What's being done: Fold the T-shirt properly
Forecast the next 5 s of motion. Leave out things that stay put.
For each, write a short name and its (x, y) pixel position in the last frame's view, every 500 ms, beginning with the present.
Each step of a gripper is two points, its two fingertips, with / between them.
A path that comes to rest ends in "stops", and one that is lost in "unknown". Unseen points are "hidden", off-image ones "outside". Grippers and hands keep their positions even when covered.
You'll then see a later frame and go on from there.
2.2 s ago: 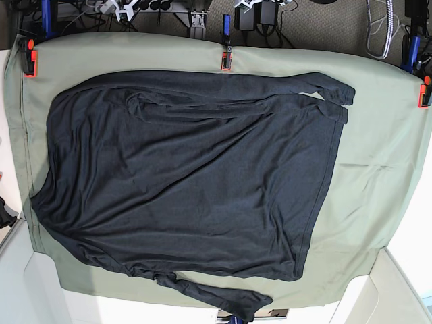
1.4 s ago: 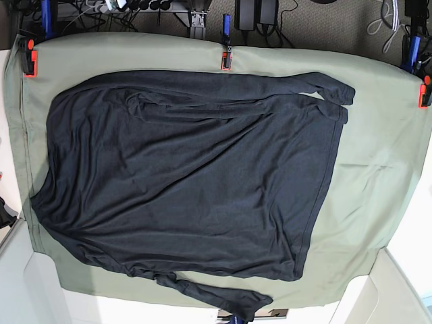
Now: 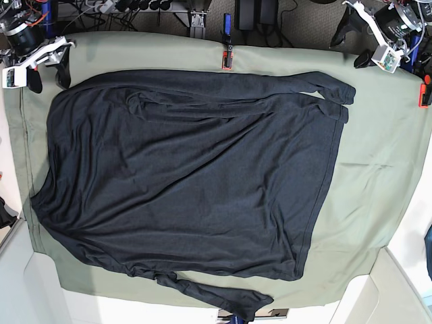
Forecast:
dark long-sleeved T-shirt: (188, 176) (188, 176) (188, 176) (188, 176) (188, 176) (188, 176) (188, 176) (187, 178) (186, 184) stops
robot's left gripper: (350, 64)/(326, 45) (366, 92)/(343, 78) (341, 102)/(320, 89) (334, 97)/(313, 82) (322, 88)/(320, 87) (339, 90)/(337, 89) (338, 88)/(336, 87) (339, 87)/(337, 86) (365, 130)/(364, 129) (343, 140)/(341, 139) (370, 145)/(355, 139)
robot's right gripper: (57, 82)/(34, 85) (48, 101)/(27, 100) (49, 101)/(28, 100) (72, 98)/(49, 100) (54, 102)/(54, 102) (37, 102)/(30, 101) (64, 106)/(44, 105) (54, 104)/(53, 104) (30, 122)/(30, 122) (36, 136)/(35, 136) (37, 134)/(36, 134)

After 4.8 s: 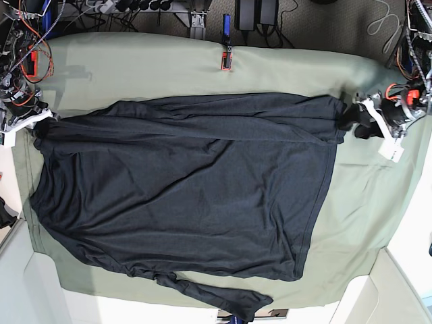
dark long-sleeved T-shirt: (187, 187) (187, 187) (187, 187) (187, 187) (187, 187) (182, 198) (186, 210) stops
robot's left gripper: (354, 136)/(337, 128) (348, 110)/(332, 98) (330, 105)/(312, 87) (333, 123)/(314, 106) (315, 113)/(315, 112) (345, 152)/(344, 152) (336, 181)/(336, 181) (332, 180)/(318, 174) (339, 151)/(326, 142) (320, 142)/(304, 135) (333, 160)/(319, 160)
robot's right gripper: (36, 135)/(36, 135) (36, 134)/(36, 134) (36, 134)/(36, 134) (37, 132)/(37, 132) (37, 132)/(37, 132) (34, 148)/(33, 148) (37, 174)/(37, 174) (51, 188)/(35, 176) (36, 166)/(21, 154) (58, 163)/(45, 150) (62, 175)/(48, 162)

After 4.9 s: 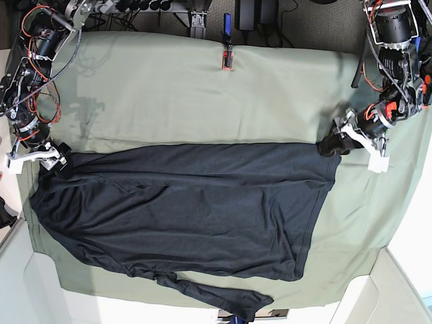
dark long-sleeved T-shirt: (184, 211) (187, 212) (191, 212) (194, 181) (193, 159) (192, 155) (187, 153) stops
robot's left gripper: (332, 154)/(317, 154) (321, 162)/(316, 163) (347, 169)/(345, 168) (368, 125)/(366, 124) (358, 99)/(356, 98) (364, 98)/(351, 91) (366, 117)/(354, 110) (376, 149)/(363, 141) (360, 173)/(349, 166) (351, 215)/(338, 213) (321, 215)/(308, 215)
robot's right gripper: (61, 175)/(48, 161) (73, 179)/(57, 168) (73, 177)/(71, 176) (66, 125)/(64, 125) (59, 96)/(57, 96) (54, 95)/(37, 94) (21, 103)/(5, 100) (4, 159)/outside (55, 186)/(39, 181) (65, 174)/(49, 172) (66, 172)/(50, 169)

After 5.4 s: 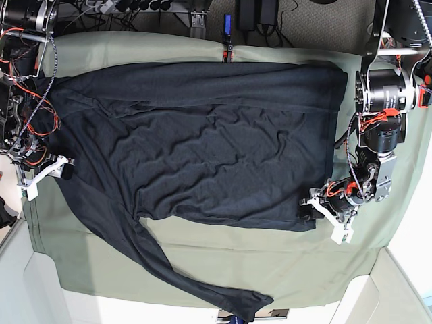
dark long-sleeved T-shirt: (187, 153) (186, 153) (185, 152) (183, 144) (180, 137) (176, 132) (175, 132) (175, 132) (175, 132) (173, 125) (172, 120)
robot's left gripper: (307, 215)/(294, 215) (299, 216)/(297, 216) (306, 209)/(304, 209) (323, 194)/(322, 194) (319, 162)/(318, 161) (316, 149)/(315, 147) (316, 143)/(315, 142) (316, 143)/(314, 142) (319, 143)/(318, 142) (322, 136)/(321, 134) (321, 109)/(320, 108)
robot's right gripper: (67, 173)/(51, 170) (57, 171)/(56, 171) (51, 179)/(51, 179) (47, 167)/(46, 167) (34, 142)/(33, 142) (42, 139)/(25, 136) (41, 193)/(24, 188) (69, 177)/(55, 176) (58, 181)/(57, 181) (42, 146)/(42, 146) (41, 135)/(40, 135)

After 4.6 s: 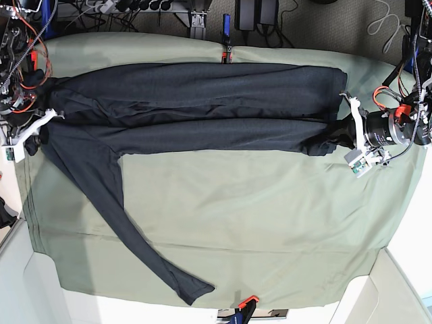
dark long-sleeved T-shirt: (173, 123) (171, 119) (171, 119) (171, 119) (171, 119) (173, 118) (175, 116) (175, 115) (176, 114) stops
robot's left gripper: (322, 135)/(321, 134) (324, 111)/(319, 104) (323, 117)/(312, 101) (327, 127)/(316, 112) (348, 157)/(335, 144) (349, 158)/(336, 145) (350, 168)/(337, 155) (335, 165)/(321, 153) (335, 162)/(322, 150) (334, 154)/(321, 142) (334, 154)/(321, 142)
robot's right gripper: (38, 143)/(38, 143) (49, 137)/(36, 136) (47, 190)/(26, 188) (109, 214)/(87, 217) (106, 203)/(84, 207) (94, 199)/(94, 199) (144, 179)/(143, 180) (170, 145)/(148, 156) (163, 203)/(137, 208) (168, 198)/(144, 199) (167, 195)/(165, 195)

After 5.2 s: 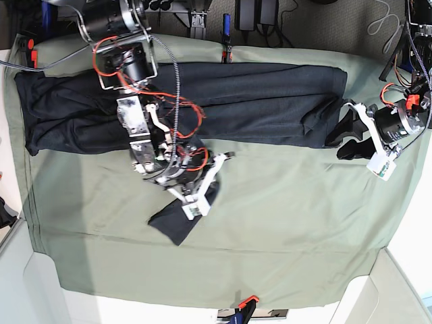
robot's left gripper: (334, 154)/(321, 142) (336, 163)/(321, 149) (335, 166)/(319, 151) (261, 200)/(246, 183) (221, 211)/(205, 200) (213, 208)/(212, 208) (256, 168)/(255, 167) (293, 118)/(293, 117) (341, 151)/(323, 135) (352, 121)/(340, 120) (327, 114)/(318, 113)
robot's right gripper: (209, 189)/(207, 190) (243, 164)/(225, 174) (192, 204)/(166, 215) (81, 199)/(56, 197) (68, 160)/(44, 158) (68, 162)/(45, 159) stops

